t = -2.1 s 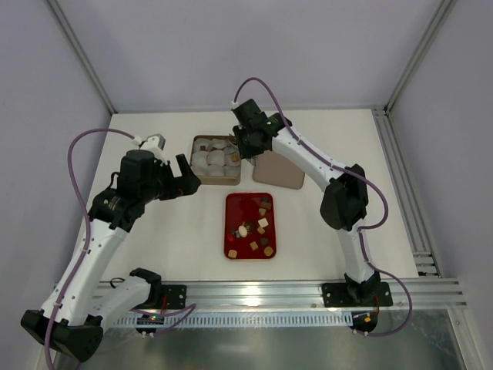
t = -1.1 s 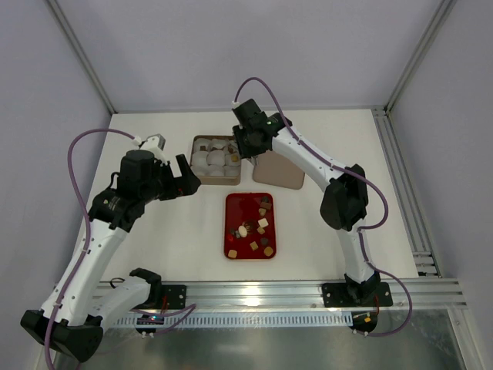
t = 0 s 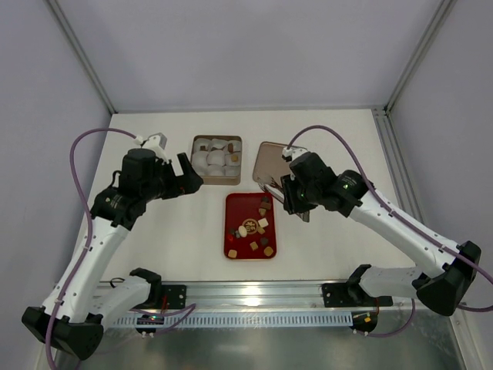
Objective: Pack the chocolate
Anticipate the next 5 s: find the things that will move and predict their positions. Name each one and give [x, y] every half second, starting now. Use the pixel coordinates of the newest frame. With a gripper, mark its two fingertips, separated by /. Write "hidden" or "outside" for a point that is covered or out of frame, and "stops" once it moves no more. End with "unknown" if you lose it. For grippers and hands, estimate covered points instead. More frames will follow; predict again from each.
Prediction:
metal tongs: [283, 200] [285, 224] [284, 231] [283, 230] [272, 217] [249, 187] [231, 160] [229, 162] [228, 160] [249, 174] [278, 213]
white square chocolate: [263, 223] [263, 223] [263, 223] [262, 220] [253, 204] [232, 175] [216, 152] [215, 155] [219, 161] stops
robot's right gripper: [285, 206]/[294, 204] [287, 231]/[296, 227] [286, 239]/[295, 235] [286, 239]/[293, 236] [280, 224]/[286, 221] [248, 189]/[254, 186] [235, 166]/[241, 164] [232, 169]/[239, 166] [231, 169]/[240, 166] [250, 167]/[260, 164] [282, 227]/[293, 224]

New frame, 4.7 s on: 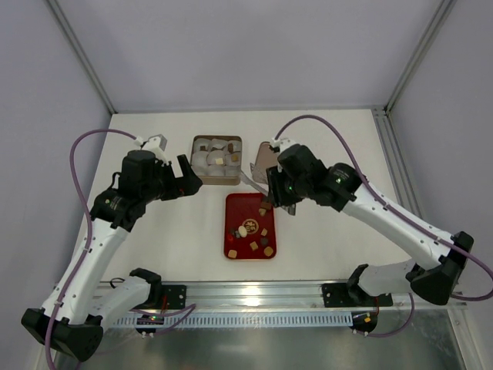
metal tongs: [268, 190] [289, 236] [287, 245] [282, 244] [282, 239] [272, 217] [245, 183] [222, 167] [215, 164] stops
small caramel chocolate: [264, 232] [264, 232] [263, 232] [262, 231] [263, 226] [253, 203] [227, 168] [208, 155] [201, 155] [203, 163] [204, 163]
robot's right gripper: [270, 199]/[280, 196] [288, 243]/[299, 241] [288, 252]/[297, 250] [283, 251]/[292, 249] [285, 250]/[292, 249] [280, 229]/[286, 227] [242, 184]/[248, 182] [219, 169]/[224, 167] stops

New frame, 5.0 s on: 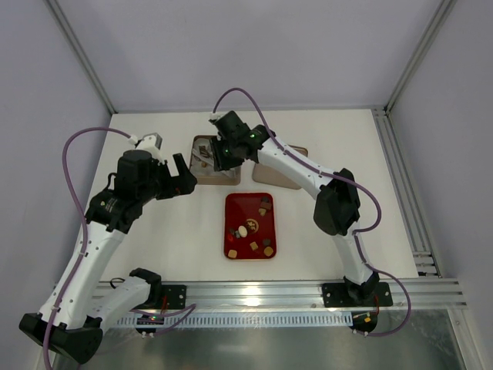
metal tongs: [213, 162] [237, 165] [265, 180] [285, 204] [287, 209] [284, 213] stops
robot's right gripper: [216, 170]/[223, 167] [230, 163]/[238, 161] [268, 189]/[276, 186] [288, 212]/[297, 209] [287, 217]/[296, 213] [286, 221]/[295, 216] [286, 222]/[293, 218] stops

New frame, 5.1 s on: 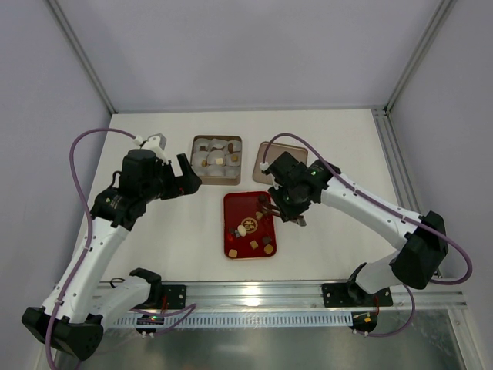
metal tongs: [281, 213] [280, 204] [264, 184] [245, 165] [241, 166] [242, 169] stops
brown square chocolate: [265, 206] [263, 196] [246, 175] [228, 157] [226, 159] [227, 162] [228, 165] [229, 166] stops
robot's right gripper: [284, 219]/[290, 216] [282, 210]/[288, 207] [269, 191]/[275, 188] [247, 169]/[253, 166] [245, 172]/[250, 170] [246, 178]/[251, 175] stops

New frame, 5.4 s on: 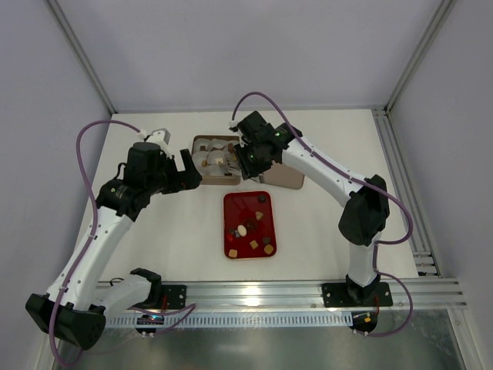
metal tongs: [242, 170] [241, 169] [242, 166] [273, 161] [330, 162] [336, 163] [337, 169] stops
robot's left gripper: [173, 181]/[200, 177] [173, 180]/[200, 175] [173, 180]/[200, 175] [175, 180]/[202, 175] [177, 180]/[203, 176] [177, 181]/[204, 177] [177, 185]/[203, 181] [177, 188]/[204, 184] [178, 188]/[204, 184] [188, 185]/[212, 180] [201, 180]/[224, 174]
robot's right gripper: [244, 178]/[252, 174] [243, 175]/[251, 172] [244, 172]/[252, 169] [273, 166]/[281, 164] [327, 168]/[336, 169] [336, 167]/[344, 170] [331, 177]/[341, 181] [328, 180]/[344, 186] [329, 175]/[348, 182] [303, 154]/[315, 157] [301, 170]/[310, 172]

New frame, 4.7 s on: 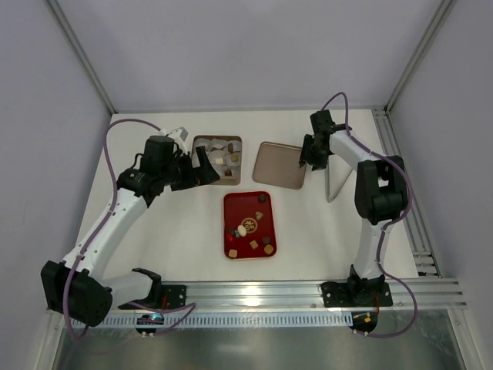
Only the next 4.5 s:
gold tin lid: [280, 165] [279, 165] [278, 165] [276, 165] [275, 165] [277, 166] [284, 161] [286, 155] [282, 150] [277, 152]
robot's left gripper: [195, 182]/[219, 177] [210, 175]/[232, 169] [225, 168]/[247, 162] [227, 167]/[250, 162] [228, 170]/[250, 165] [236, 163]/[257, 158] [244, 161]/[264, 156] [248, 160]/[267, 156] [254, 157]/[272, 151] [264, 157]/[268, 155]
robot's right gripper: [301, 167]/[312, 170] [300, 171]/[308, 173] [300, 169]/[304, 170] [301, 170]/[301, 170] [300, 170]/[300, 170] [302, 172]/[302, 172] [311, 161]/[311, 161] [315, 159]/[315, 159] [309, 157]/[309, 157] [303, 160]/[303, 160]

